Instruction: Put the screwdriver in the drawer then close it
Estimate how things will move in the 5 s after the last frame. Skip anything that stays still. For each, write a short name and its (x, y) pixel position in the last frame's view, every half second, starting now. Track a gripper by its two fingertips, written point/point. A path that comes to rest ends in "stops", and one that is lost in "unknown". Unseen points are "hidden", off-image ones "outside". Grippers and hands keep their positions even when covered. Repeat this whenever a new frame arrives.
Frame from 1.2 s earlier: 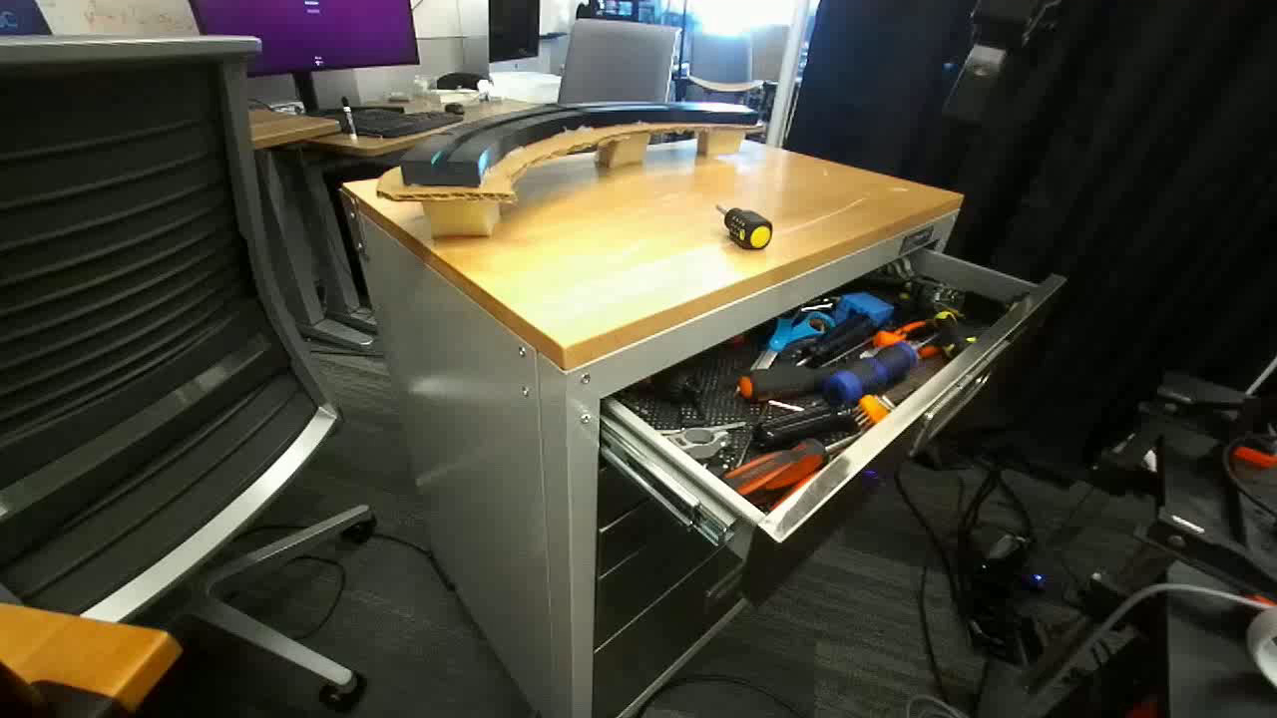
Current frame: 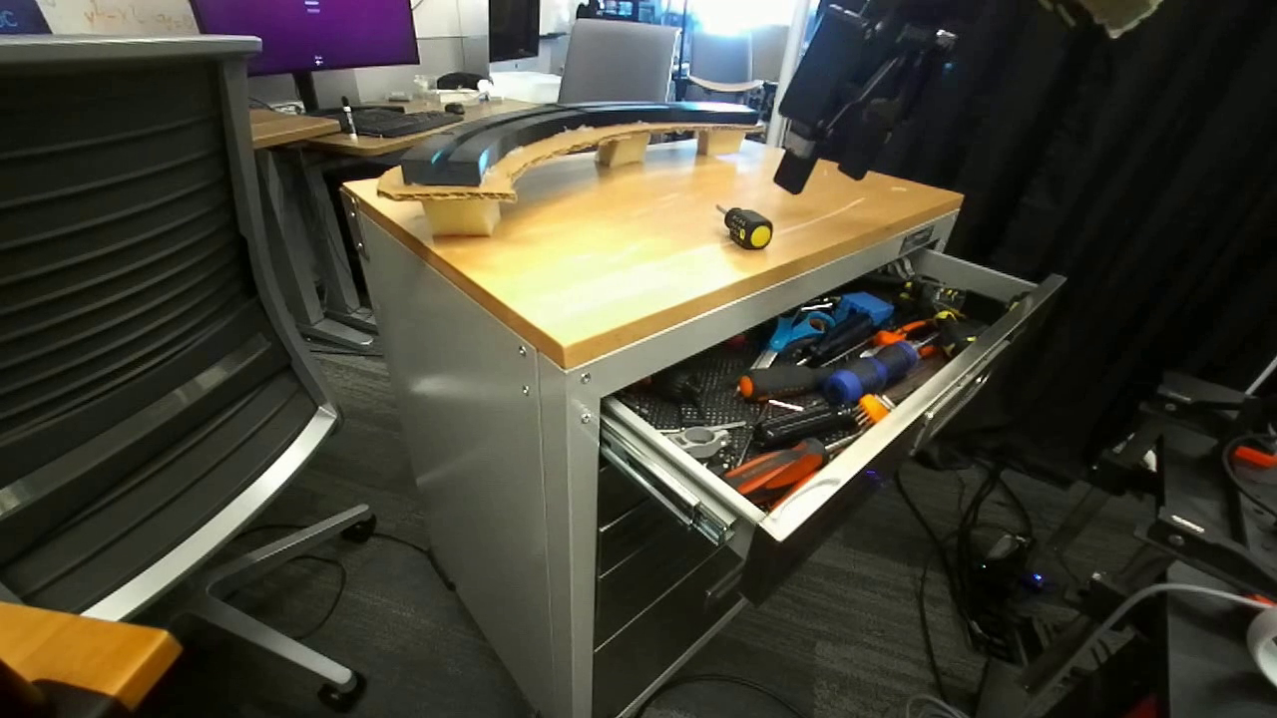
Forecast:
stubby black and yellow screwdriver: (746, 227) (748, 228) (750, 229) (753, 230) (766, 252) (828, 326) (831, 386) (742, 405) stops
gripper: (844, 174)/(787, 188) (789, 156)/(725, 176) (763, 202)/(715, 219) (746, 220)/(726, 227) (751, 236)/(737, 249) (814, 326)/(814, 348) (805, 355)/(809, 379) (769, 306)/(769, 358) (855, 295)/(853, 376) (1002, 351)/(991, 409) (965, 479)/(960, 489)

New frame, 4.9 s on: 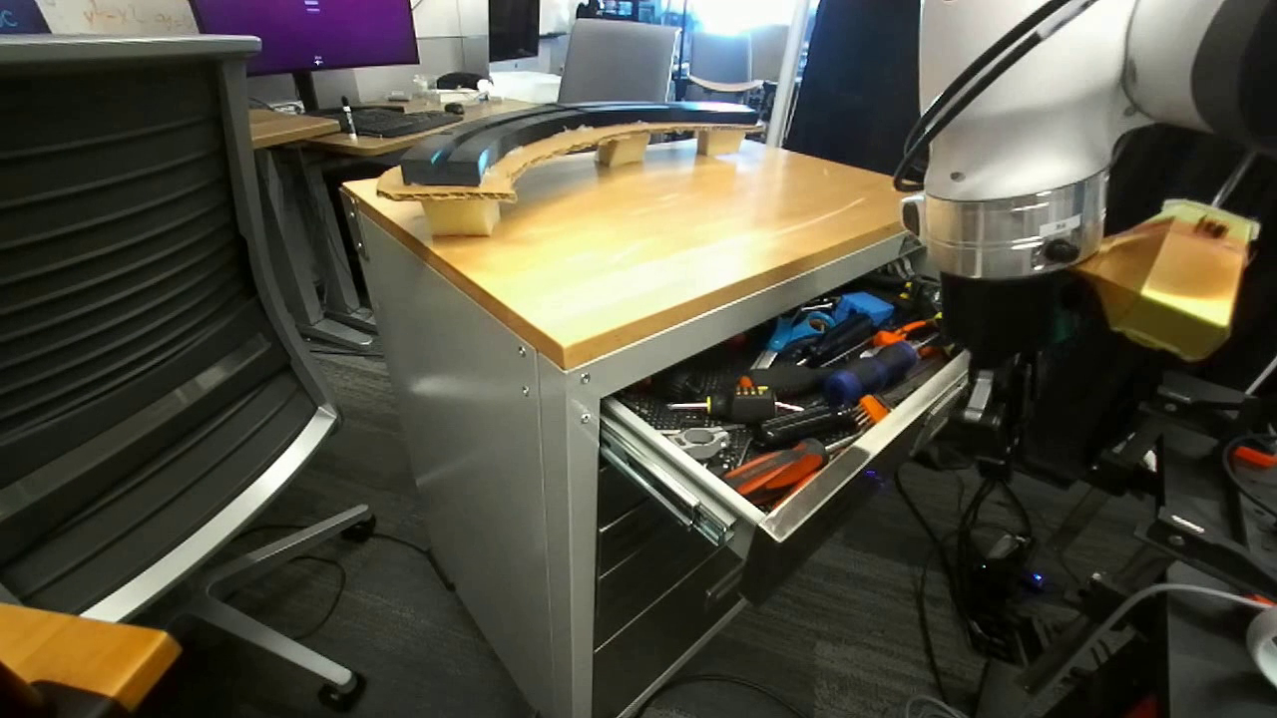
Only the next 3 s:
black-fronted metal tool drawer: (838, 395) (814, 386) (795, 374) (779, 361) (763, 349) stops
gripper: (1008, 453)/(997, 475) (884, 487)/(880, 493) (811, 423)/(806, 429) (725, 371)/(719, 377) (745, 366)/(725, 389) (908, 379)/(882, 437) (912, 313)/(885, 374)

